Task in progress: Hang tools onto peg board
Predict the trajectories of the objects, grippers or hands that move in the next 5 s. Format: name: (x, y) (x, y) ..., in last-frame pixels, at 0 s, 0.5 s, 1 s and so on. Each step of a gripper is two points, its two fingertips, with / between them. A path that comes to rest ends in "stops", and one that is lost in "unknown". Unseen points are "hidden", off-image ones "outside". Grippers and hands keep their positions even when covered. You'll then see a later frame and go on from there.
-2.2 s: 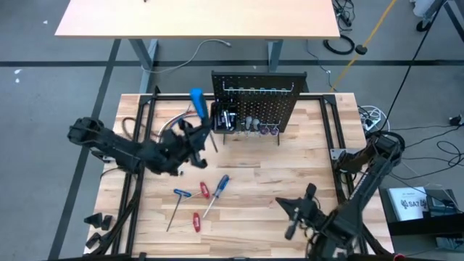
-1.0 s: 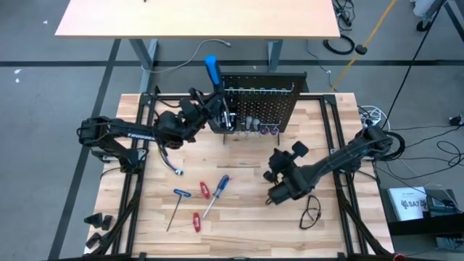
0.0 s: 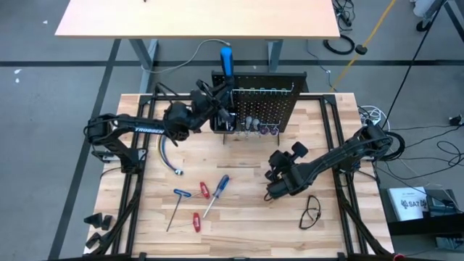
large blue and black screwdriver: (229, 73) (229, 76) (228, 78) (228, 79) (229, 83) stops
robot's left gripper: (232, 81)/(233, 82) (232, 82)/(234, 83) (231, 85)/(233, 87) (231, 87)/(234, 88) (229, 88)/(236, 93) (224, 90)/(231, 96) (219, 95)/(226, 102) (201, 144)/(203, 153) (205, 185)/(206, 193) (205, 201)/(207, 208) (208, 204)/(210, 210)
robot's right gripper: (278, 152)/(278, 152) (278, 152)/(278, 152) (277, 153)/(277, 153) (277, 153)/(277, 153) (276, 155)/(276, 155) (276, 155)/(276, 155) (275, 157)/(275, 157) (262, 163)/(262, 163) (249, 167)/(249, 167) (248, 171)/(248, 171) (249, 178)/(249, 178)

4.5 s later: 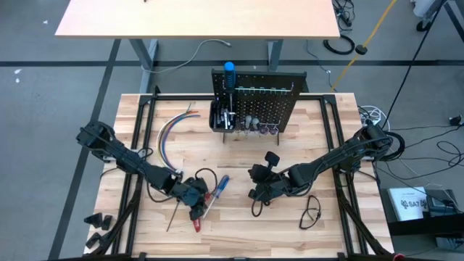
translucent blue screwdriver: (217, 194) (217, 194) (219, 194) (223, 195) (228, 193) (236, 184) (243, 175) (243, 174) (240, 178) (238, 179) (235, 171)
robot's left gripper: (205, 201)/(207, 208) (208, 204)/(210, 210) (210, 201)/(213, 207) (213, 204)/(213, 205) (216, 197)/(216, 197) (227, 190)/(227, 190) (233, 182)/(233, 183) (233, 179)/(233, 180) (235, 182)/(235, 183) (235, 183)/(235, 184) (231, 176)/(231, 177)
robot's right gripper: (248, 171)/(248, 171) (249, 178)/(249, 178) (251, 186)/(251, 186) (252, 188)/(252, 188) (254, 192)/(254, 192) (251, 187)/(251, 187) (247, 174)/(247, 174) (244, 170)/(244, 170) (242, 170)/(242, 170) (239, 172)/(239, 172) (259, 164)/(259, 164)

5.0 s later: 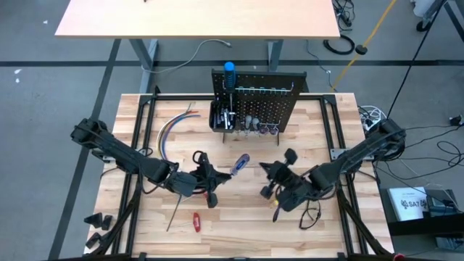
translucent blue screwdriver: (235, 171) (236, 160) (238, 142) (239, 119) (240, 102) (241, 94) (240, 91) stops
robot's left gripper: (231, 176)/(231, 177) (232, 167)/(233, 167) (237, 147)/(237, 147) (237, 116)/(238, 117) (243, 109)/(243, 109) (240, 98)/(240, 99) (241, 96)/(241, 96) (240, 93)/(241, 94) (240, 96)/(241, 97) (239, 97)/(244, 103) (233, 102)/(239, 109)
robot's right gripper: (259, 164)/(259, 164) (270, 160)/(270, 160) (271, 160)/(271, 160) (281, 147)/(281, 147) (274, 138)/(274, 138) (272, 138)/(272, 138) (271, 138)/(271, 138) stops

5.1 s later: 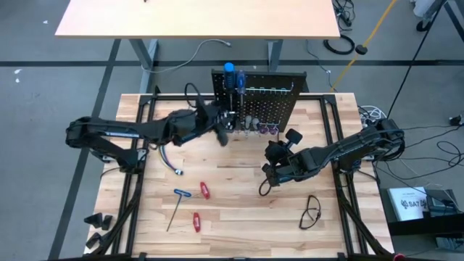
blue T-handle hex key: (177, 206) (177, 206) (177, 206) (177, 206) (177, 206) (177, 206) (177, 206) (177, 202) (181, 193) (189, 184) (189, 185)
red T-handle hex key: (199, 193) (199, 193) (199, 193) (199, 193) (199, 193) (199, 193) (199, 193) (198, 202) (196, 217) stops
red T-handle hex key: (191, 223) (191, 223) (191, 223) (191, 223) (191, 223) (191, 223) (191, 223) (187, 227) (182, 232) stops
robot's left gripper: (230, 106)/(236, 113) (205, 141)/(207, 150) (195, 176)/(196, 184) (194, 192)/(194, 200) (182, 195)/(185, 202) (176, 196)/(182, 201) (175, 196)/(180, 201) (179, 194)/(180, 195) (185, 184)/(185, 184) (199, 178)/(199, 178) (194, 177)/(197, 180)
robot's right gripper: (269, 141)/(269, 141) (266, 142)/(266, 142) (252, 162)/(252, 162) (246, 165)/(246, 165) stops

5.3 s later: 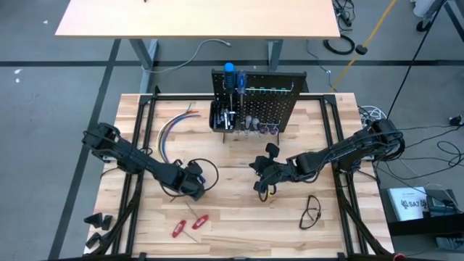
blue T-handle hex key: (188, 186) (191, 184) (194, 183) (206, 183) (206, 183) (206, 183) (206, 183) (207, 183) (213, 185) stops
robot's left gripper: (193, 176)/(196, 180) (196, 177)/(198, 181) (201, 177)/(201, 178) (219, 171)/(219, 171) (213, 175)/(213, 177) (211, 176)/(212, 181) (211, 179)/(211, 184) (213, 182)/(213, 182) (222, 177)/(222, 177) (222, 176)/(223, 180) (219, 176)/(220, 181)

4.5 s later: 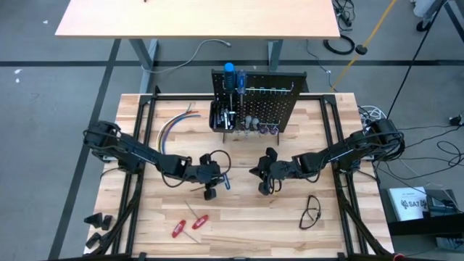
robot's left gripper: (222, 176)/(223, 180) (219, 176)/(220, 181) (220, 180)/(221, 184) (221, 182)/(221, 183) (225, 181)/(225, 181) (224, 182)/(224, 183) (215, 184)/(216, 188) (212, 184)/(213, 189) (211, 185)/(211, 185) (221, 186)/(221, 186) (222, 184)/(222, 185)

